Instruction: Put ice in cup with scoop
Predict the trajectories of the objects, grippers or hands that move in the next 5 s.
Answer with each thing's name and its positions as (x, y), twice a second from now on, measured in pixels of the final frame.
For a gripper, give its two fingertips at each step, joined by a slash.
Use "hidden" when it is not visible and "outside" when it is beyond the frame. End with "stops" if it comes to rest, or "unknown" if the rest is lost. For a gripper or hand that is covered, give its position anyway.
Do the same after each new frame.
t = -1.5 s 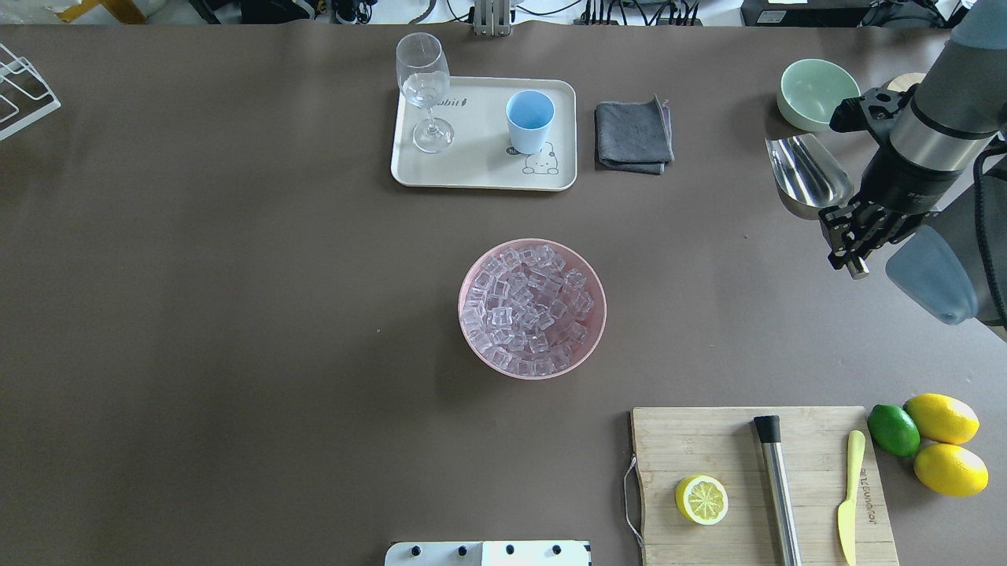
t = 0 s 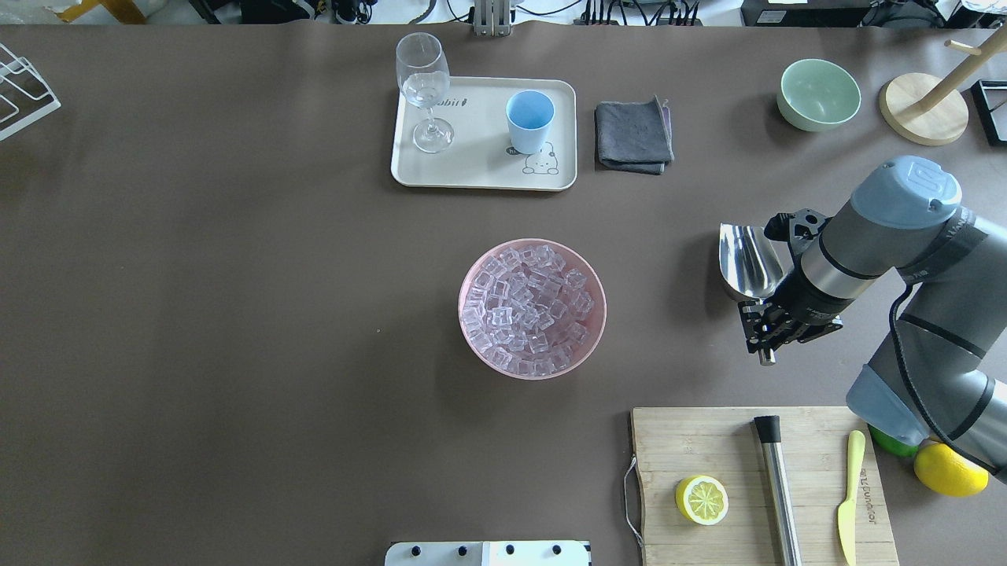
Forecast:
robot's right gripper: (746, 352)/(760, 352) (744, 355)/(758, 356) (726, 352)/(775, 354) (727, 342)/(785, 344) (809, 302)/(866, 297) (973, 277)/outside outside outside outside stops

